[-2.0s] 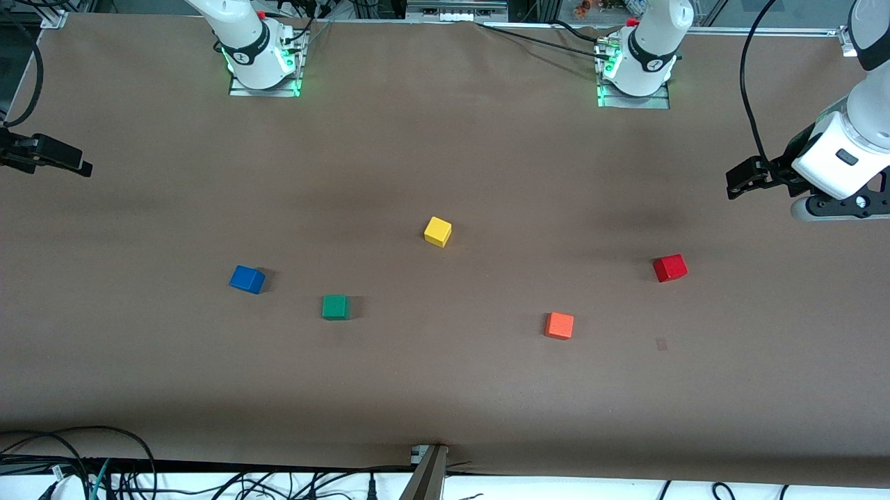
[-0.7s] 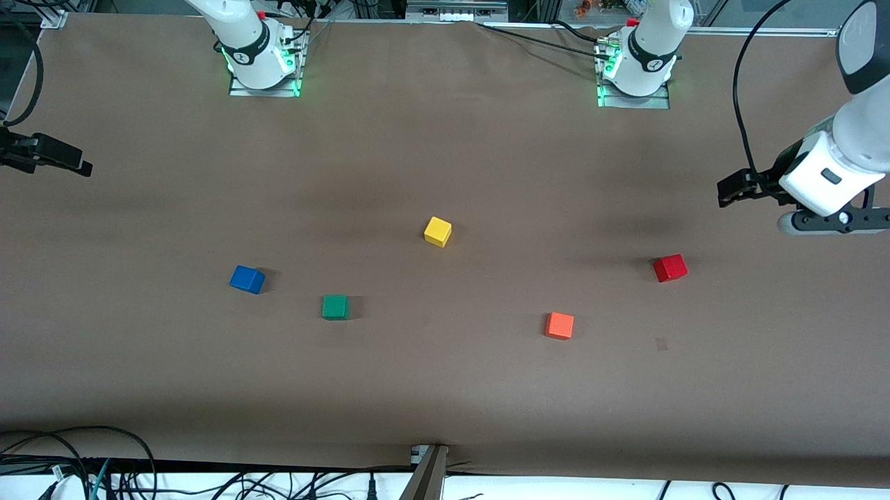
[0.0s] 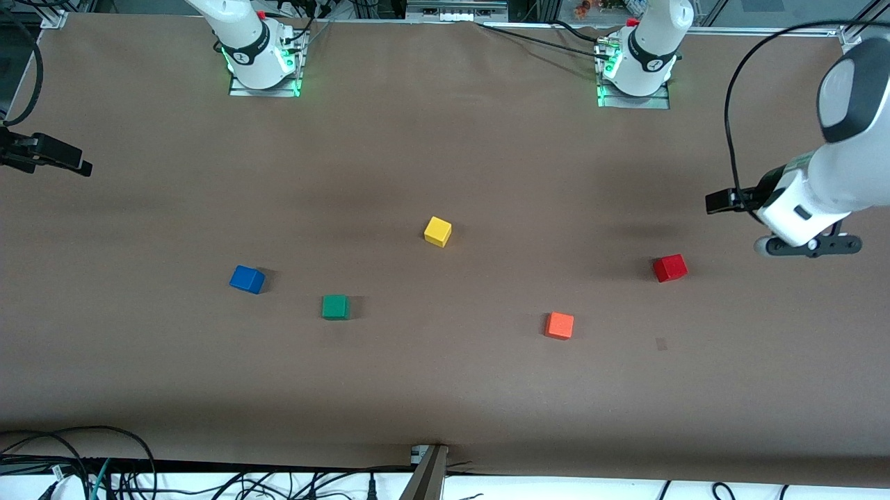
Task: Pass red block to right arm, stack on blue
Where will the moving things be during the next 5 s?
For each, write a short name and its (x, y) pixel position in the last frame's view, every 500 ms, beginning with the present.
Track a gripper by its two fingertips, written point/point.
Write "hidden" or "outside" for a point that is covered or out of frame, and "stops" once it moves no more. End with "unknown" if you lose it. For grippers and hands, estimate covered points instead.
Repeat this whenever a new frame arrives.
red block: (670, 268) (670, 268) (670, 268) (670, 268) (670, 268) (674, 272) (669, 277) (658, 283) (627, 282) (560, 271) (470, 248)
robot's left gripper: (709, 207)/(760, 206) (689, 241)/(733, 239) (670, 258)/(708, 255) (658, 262)/(694, 258) (659, 264)/(690, 260) (666, 265)/(688, 264) (676, 271)/(699, 279) (678, 274)/(698, 290) (623, 265)/(638, 286) (566, 257)/(576, 282) (472, 229)/(476, 257)
robot's right gripper: (36, 168)/(88, 171) (36, 168)/(88, 171) (36, 168)/(88, 170) (36, 167)/(88, 170) (36, 167)/(88, 170) (36, 167)/(88, 170) (36, 167)/(88, 170) (50, 160)/(99, 162) (138, 169)/(172, 164) (241, 203)/(251, 203) (303, 239)/(299, 250)

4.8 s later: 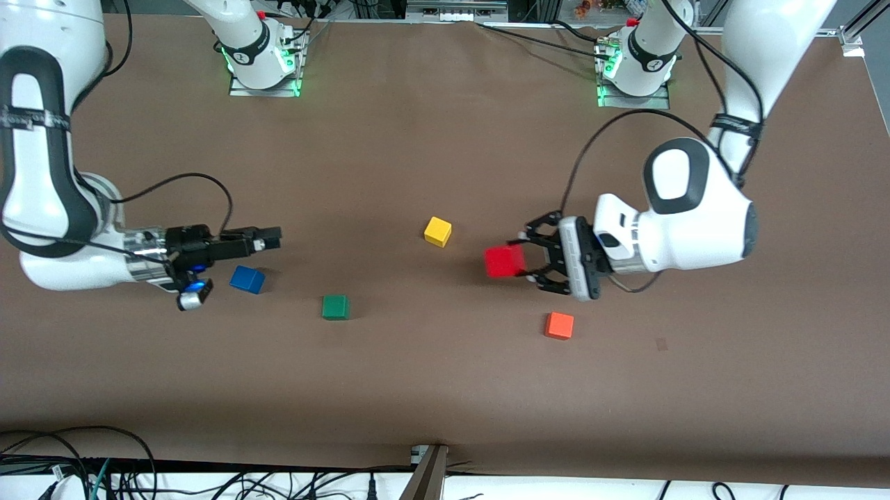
red block: (503, 261) (407, 224) (379, 221) (364, 225) (363, 228) (346, 223) (329, 218) (297, 227) (262, 251) (244, 270) (242, 271)
robot's left gripper: (510, 245)/(515, 272) (414, 205)/(419, 235) (389, 203)/(394, 233) (372, 208)/(378, 237) (370, 210)/(377, 239) (371, 210)/(379, 243) (424, 235)/(437, 286) (541, 246)/(551, 297) (648, 233)/(676, 277) (710, 207)/(757, 239) (746, 196)/(801, 217)
robot's right gripper: (283, 232)/(281, 240) (336, 248)/(331, 260) (356, 240)/(344, 255) (375, 222)/(366, 238) (376, 217)/(370, 228) (370, 216)/(366, 226) (345, 210)/(348, 217) (293, 220)/(308, 223) (251, 247)/(274, 246) (235, 272)/(259, 270) (231, 274)/(255, 273)

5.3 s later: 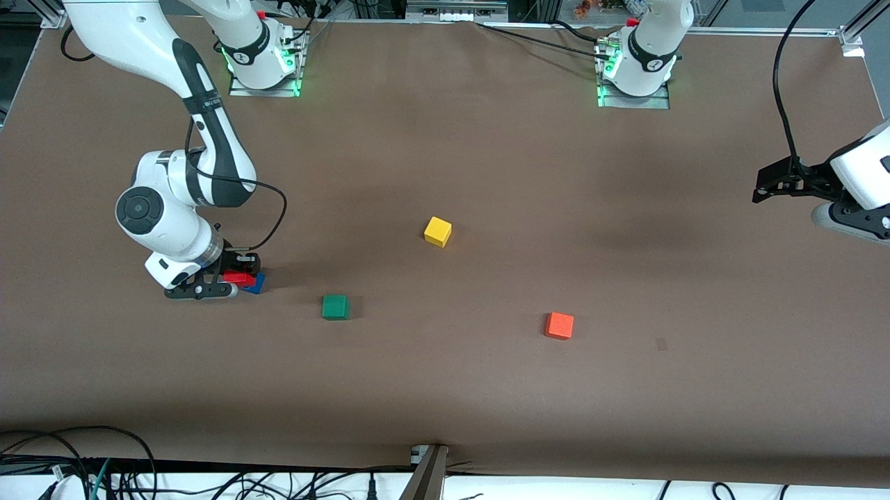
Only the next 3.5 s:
robot's left gripper: (756, 197)/(813, 213) (753, 196)/(809, 213) (741, 187)/(796, 201) (717, 168)/(771, 171) stops
robot's right gripper: (229, 275)/(252, 274) (231, 272)/(253, 272) (226, 273)/(254, 272) (212, 269)/(251, 269) (167, 242)/(213, 241) (88, 214)/(141, 217) (52, 172)/(109, 177) (56, 163)/(111, 168)

